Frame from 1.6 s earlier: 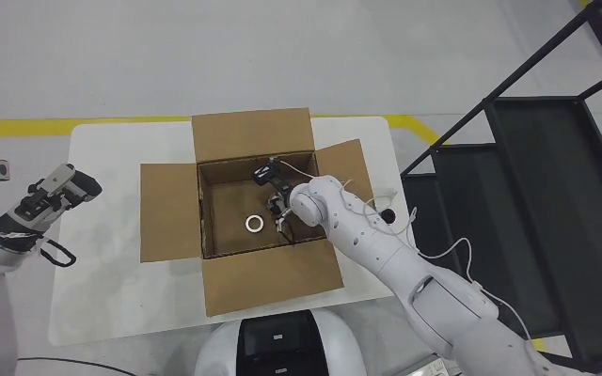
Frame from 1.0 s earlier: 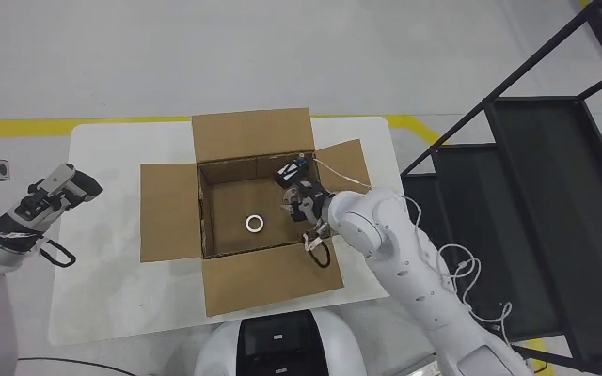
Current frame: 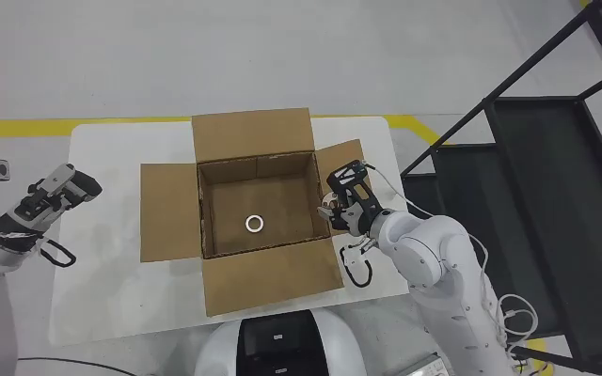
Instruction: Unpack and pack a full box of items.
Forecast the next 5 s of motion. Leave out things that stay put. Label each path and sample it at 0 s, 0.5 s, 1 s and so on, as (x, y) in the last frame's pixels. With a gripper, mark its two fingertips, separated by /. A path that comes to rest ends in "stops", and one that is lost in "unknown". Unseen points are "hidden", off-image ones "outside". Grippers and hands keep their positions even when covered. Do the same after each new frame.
metal flange with holes: (332, 203) (353, 209) (375, 215) (394, 229) (394, 239) stops
robot's right gripper: (318, 210)/(339, 198) (335, 199)/(357, 190) (392, 203)/(412, 206) (387, 225)/(404, 230) (386, 240)/(404, 246) (384, 236)/(401, 242) (376, 235)/(405, 246) (393, 221)/(430, 238) (383, 190)/(413, 195) (335, 195)/(369, 186) (326, 197)/(358, 186)

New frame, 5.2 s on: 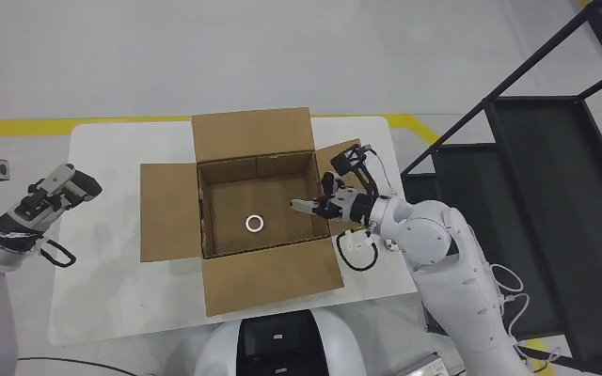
silver metal ring: (254, 224) (254, 224) (254, 224) (254, 224) (254, 224) (254, 224) (254, 224) (250, 210) (271, 201) (315, 200) (328, 199)
robot's right gripper: (291, 207)/(325, 181) (251, 231)/(285, 196) (243, 229)/(278, 193) (239, 231)/(270, 191) (245, 223)/(266, 192) (252, 226)/(265, 204) (253, 226)/(262, 210) (249, 206)/(250, 205) (273, 197)/(274, 196) (322, 194)/(323, 193) (322, 194)/(323, 193)

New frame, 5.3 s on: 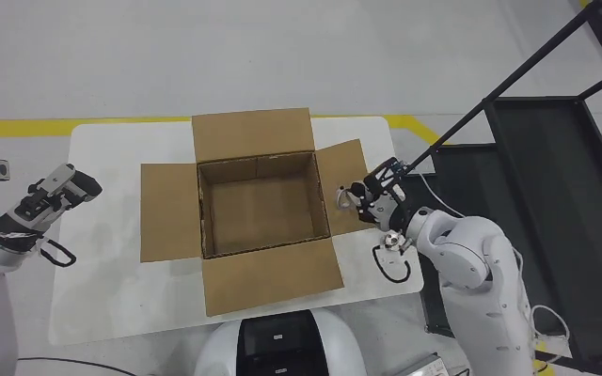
silver metal ring: (344, 198) (381, 229) (383, 251) (370, 258) stops
robot's right gripper: (347, 193)/(347, 193) (413, 218)/(413, 218) (380, 252)/(381, 251) (378, 251)/(379, 250) (368, 258)/(383, 246) (379, 264)/(416, 236) (385, 262)/(420, 226) (384, 263)/(419, 227) (366, 273)/(396, 240) (365, 262)/(383, 244) (358, 270)/(388, 239)

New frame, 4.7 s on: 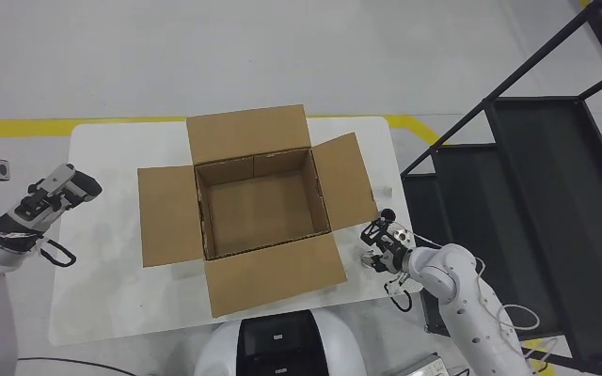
silver metal ring: (369, 258) (369, 258) (369, 258) (369, 258) (369, 258) (369, 258) (370, 257) (374, 256) (372, 266) (351, 251) (325, 228)
robot's right gripper: (360, 262)/(380, 243) (358, 271)/(389, 239) (358, 271)/(389, 239) (358, 271)/(389, 239) (358, 277)/(388, 245) (367, 258)/(380, 249) (368, 258)/(382, 249) (375, 253)/(376, 252) (371, 275)/(371, 274) (350, 246)/(350, 245) (323, 221)/(323, 221)

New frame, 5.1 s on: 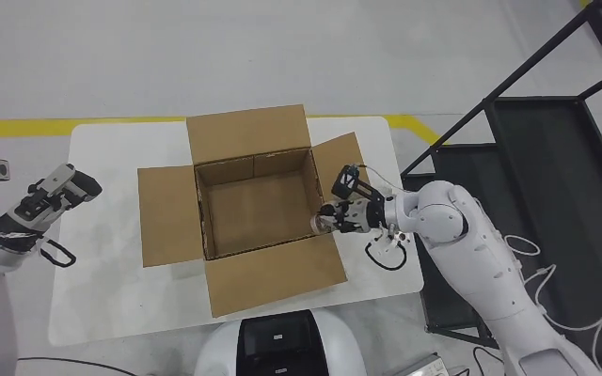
metal flange with holes: (400, 237) (400, 237) (400, 237) (400, 237) (400, 237) (400, 237) (401, 235) (407, 234) (416, 232) (404, 237) (394, 241)
silver metal ring: (320, 224) (305, 227) stops
robot's right gripper: (319, 219)/(320, 218) (316, 254)/(327, 213) (368, 304)/(372, 247) (379, 264)/(402, 230) (385, 252)/(415, 231) (384, 240)/(418, 228) (386, 238)/(415, 229) (398, 234)/(414, 230) (402, 232)/(418, 226) (393, 245)/(409, 233) (378, 246)/(393, 232)

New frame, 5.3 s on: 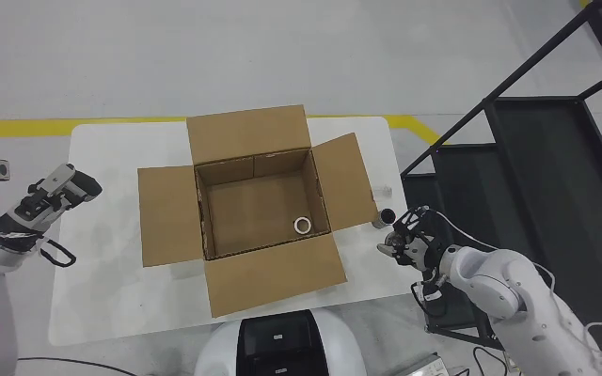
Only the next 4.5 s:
metal flange with holes: (394, 241) (395, 201) (340, 193) (293, 193) (270, 200) (266, 206) stops
robot's right gripper: (378, 246)/(393, 232) (378, 203)/(395, 191) (323, 200)/(336, 181) (276, 202)/(289, 185) (258, 207)/(270, 190) (255, 215)/(266, 200) (256, 214)/(270, 197) (248, 214)/(276, 175) (284, 231)/(311, 176) (381, 203)/(411, 171)

